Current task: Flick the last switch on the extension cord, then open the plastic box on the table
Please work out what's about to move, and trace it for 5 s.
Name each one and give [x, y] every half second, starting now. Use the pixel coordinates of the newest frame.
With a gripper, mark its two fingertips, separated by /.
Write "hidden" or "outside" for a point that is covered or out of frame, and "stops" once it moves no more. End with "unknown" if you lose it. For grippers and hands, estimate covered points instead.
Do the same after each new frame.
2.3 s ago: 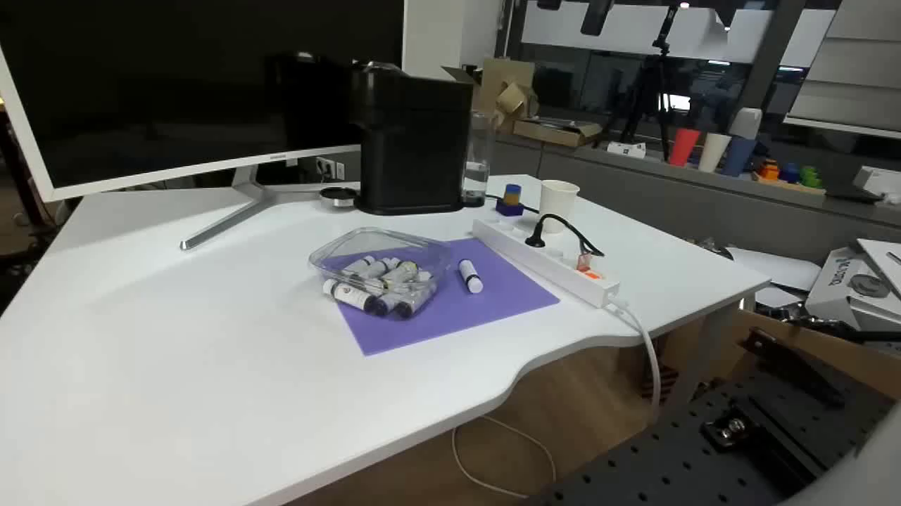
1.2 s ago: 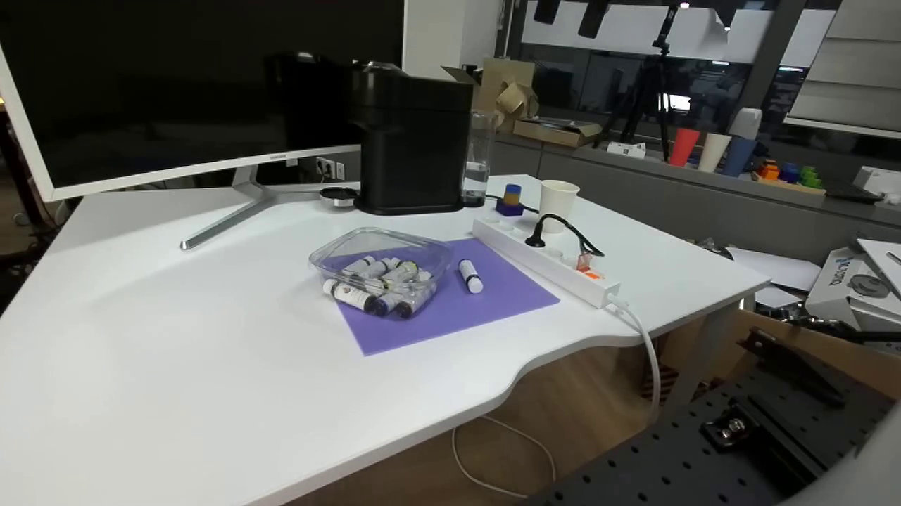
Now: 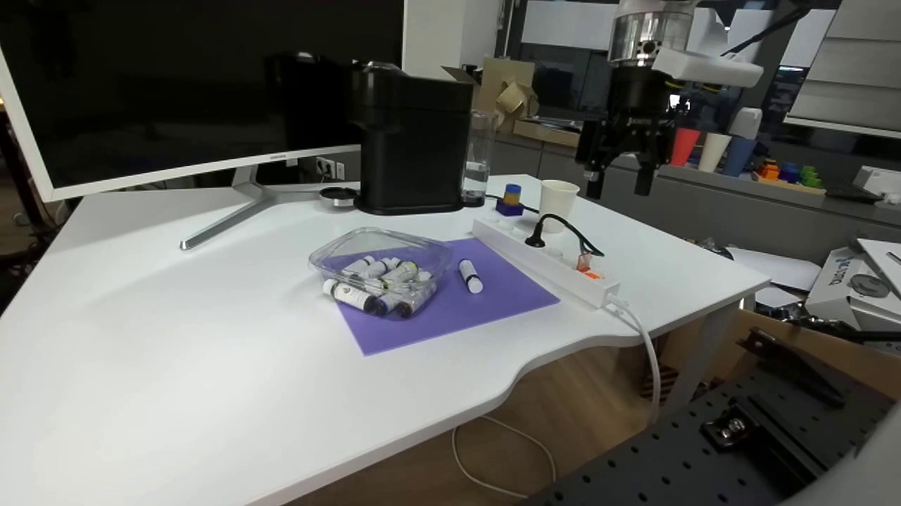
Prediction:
gripper: [638, 192]/[595, 196] [618, 211]/[588, 219] [600, 222]/[589, 224] [600, 234]/[599, 234] [597, 237]/[597, 237] [600, 249]/[599, 249] [608, 267]/[607, 267] [599, 273]/[599, 273] [587, 269]/[587, 269] stops

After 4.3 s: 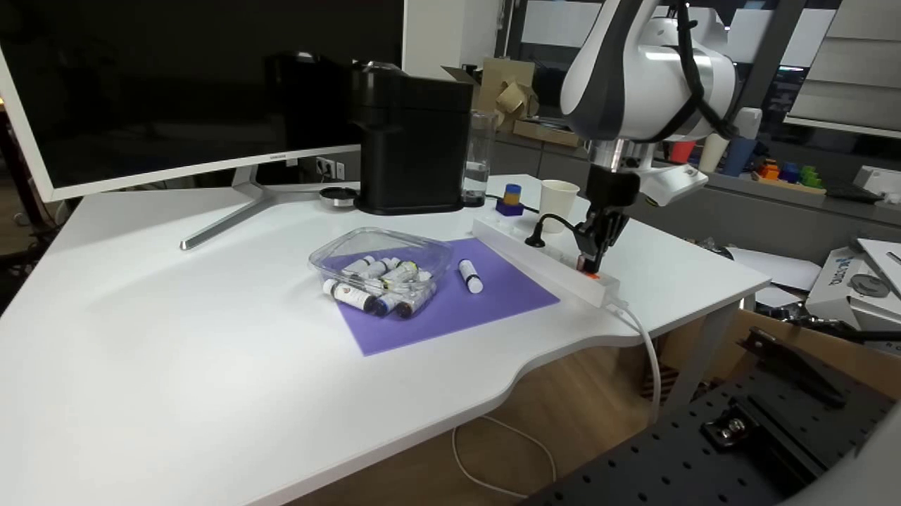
gripper: [590, 268]/[590, 269] [592, 269]/[592, 269] [592, 269]/[592, 269] [589, 269]/[588, 270] [583, 273]/[583, 273] [586, 274]/[586, 274] [592, 275]/[591, 275] [592, 275]/[592, 275] [585, 259]/[585, 259] [559, 192]/[554, 196] [491, 181]/[476, 198]

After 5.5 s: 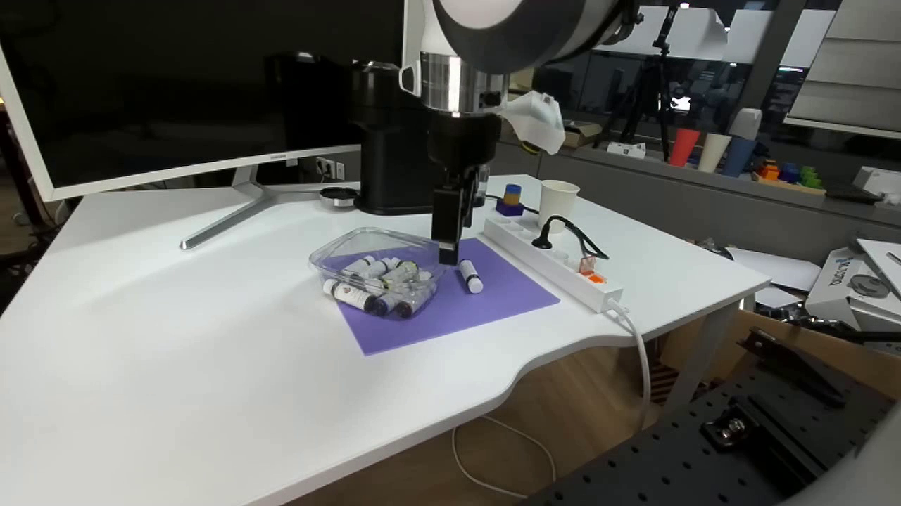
gripper: [461, 224]/[449, 258] [461, 247]/[459, 288] [443, 259]/[446, 305] [427, 260]/[428, 308] [424, 245]/[424, 293] [423, 250]/[421, 298] [419, 258]/[416, 306] [420, 260]/[417, 309] [412, 245]/[410, 293] [425, 251]/[420, 299] [428, 247]/[424, 294]

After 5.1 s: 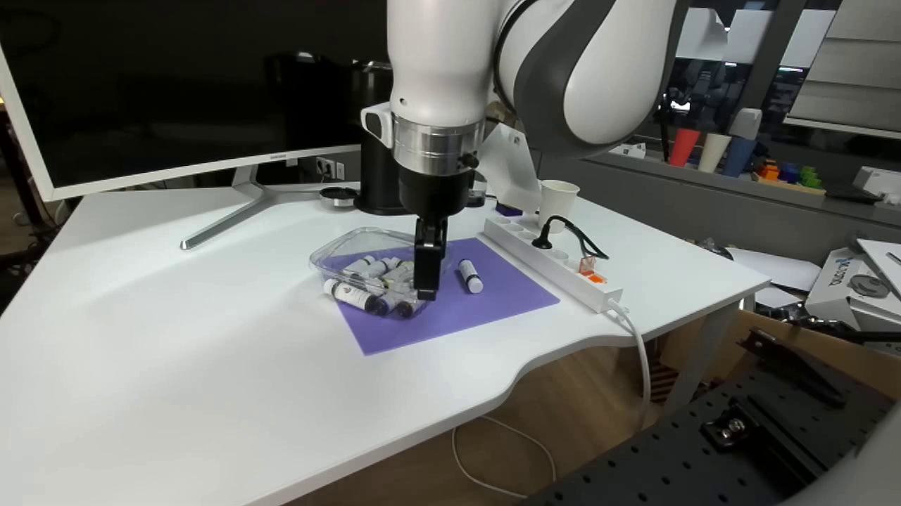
clear plastic box lid: [380, 256] [380, 256] [380, 256] [380, 256] [380, 256] [380, 256] [380, 256] [380, 252] [386, 239] [398, 223] [411, 207]
gripper: [429, 247]/[425, 293] [430, 240]/[427, 285] [427, 237]/[425, 282] [424, 243]/[423, 289] [424, 246]/[422, 290] [427, 248]/[425, 291] [427, 252]/[425, 295] [416, 244]/[415, 286] [412, 232]/[413, 274] [414, 211]/[418, 253] [409, 172]/[406, 213]

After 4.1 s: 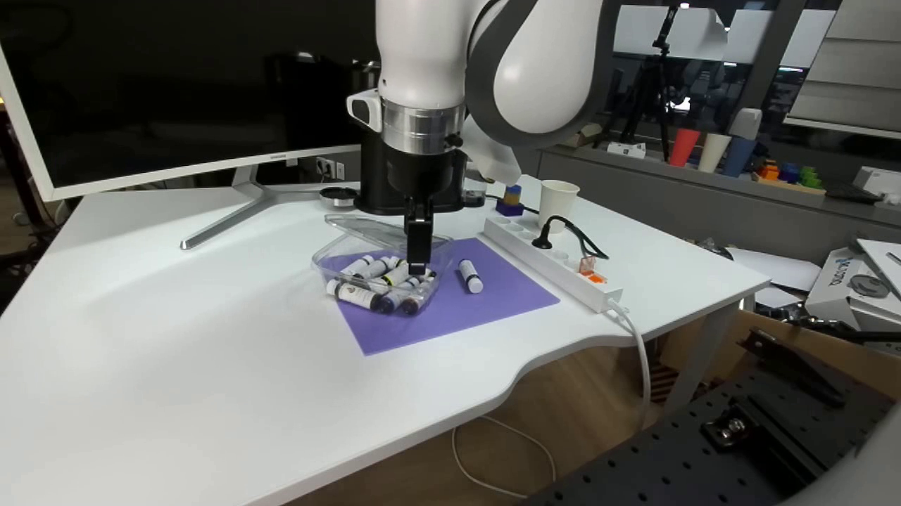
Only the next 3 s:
clear plastic box lid: [389, 235] [402, 219] [414, 203] [426, 190] [424, 207] [421, 225] [420, 238]
gripper: [413, 227]/[415, 269] [411, 201]/[413, 242] [412, 162]/[407, 203] [431, 126]/[420, 166] [469, 98]/[448, 135] [518, 140]/[488, 168] [533, 123]/[501, 148]

